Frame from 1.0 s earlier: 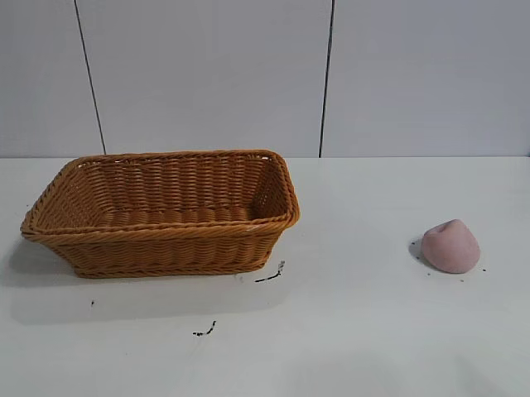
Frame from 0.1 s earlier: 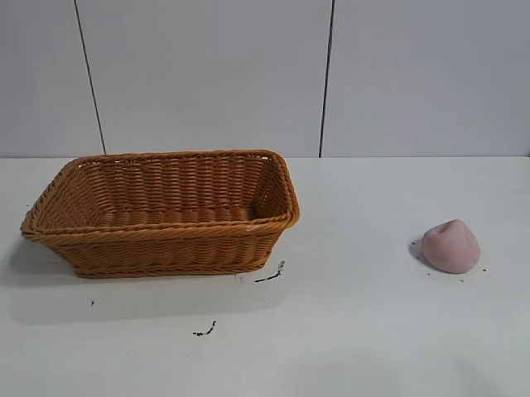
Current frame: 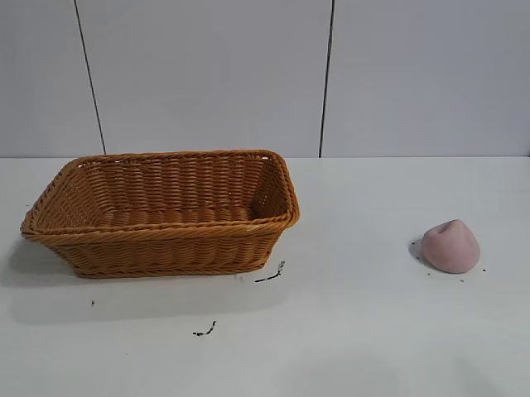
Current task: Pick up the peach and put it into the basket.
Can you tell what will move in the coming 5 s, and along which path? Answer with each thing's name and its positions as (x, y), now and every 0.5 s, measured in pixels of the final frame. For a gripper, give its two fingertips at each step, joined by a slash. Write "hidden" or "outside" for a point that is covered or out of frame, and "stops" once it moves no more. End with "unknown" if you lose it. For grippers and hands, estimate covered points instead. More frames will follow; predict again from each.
pink peach: (450, 246) (450, 246) (450, 246) (452, 244) (453, 241) (453, 155) (425, 68) (271, 79) (213, 116) (197, 160) (181, 204)
black robot gripper: outside outside (492, 179)/(528, 179) (470, 207)/(503, 202) (448, 235)/(475, 226) (442, 157)/(468, 145) (415, 71)/(440, 56) (262, 84)/(287, 67) (204, 92)/(240, 76) (188, 93)/(239, 82) (171, 95)/(237, 87)

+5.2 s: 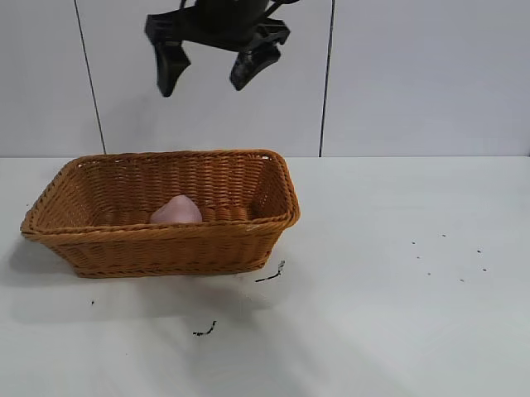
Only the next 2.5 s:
black robot gripper: (166, 96)/(237, 89) (350, 83)/(414, 84) (403, 59)/(473, 62) outside outside outside

